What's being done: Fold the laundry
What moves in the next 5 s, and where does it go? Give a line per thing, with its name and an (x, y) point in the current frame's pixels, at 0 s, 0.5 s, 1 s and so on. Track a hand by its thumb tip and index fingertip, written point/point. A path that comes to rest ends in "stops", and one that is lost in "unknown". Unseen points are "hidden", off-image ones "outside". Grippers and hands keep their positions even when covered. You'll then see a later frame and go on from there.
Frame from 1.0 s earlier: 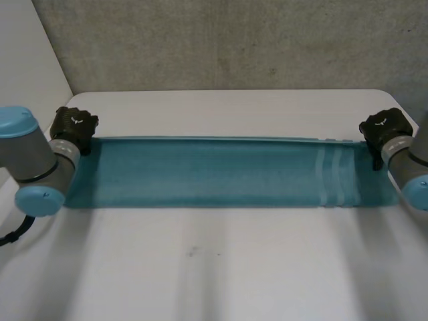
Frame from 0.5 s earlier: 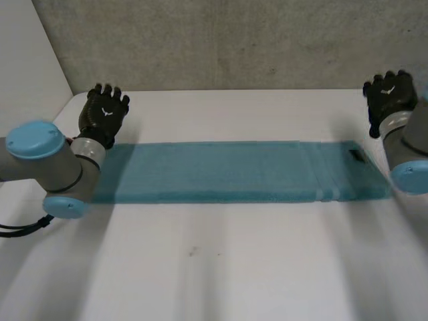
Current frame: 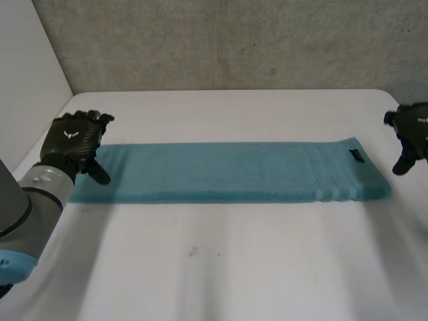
teal towel: (231, 173) (231, 173) (252, 176) (260, 181) (226, 182) (223, 183) (217, 183) (225, 182) (232, 182) (233, 182) (211, 180)
left robot hand: (106, 181)/(112, 118) (111, 196)/(115, 134) (112, 199)/(116, 138) (108, 199)/(112, 137) (110, 195)/(115, 132) (128, 189)/(137, 126) (128, 190)/(134, 128) (128, 180)/(132, 118) (139, 179)/(145, 117) (148, 183)/(153, 120) (143, 177)/(146, 114)
right robot hand: (397, 172)/(387, 120) (379, 202)/(372, 175) (391, 190)/(387, 178) outside (187, 204)/(165, 169) (249, 164)/(239, 116) (254, 153)/(243, 126) (232, 156)/(219, 119) (274, 192)/(262, 147) (314, 201)/(306, 175) (229, 203)/(212, 179)

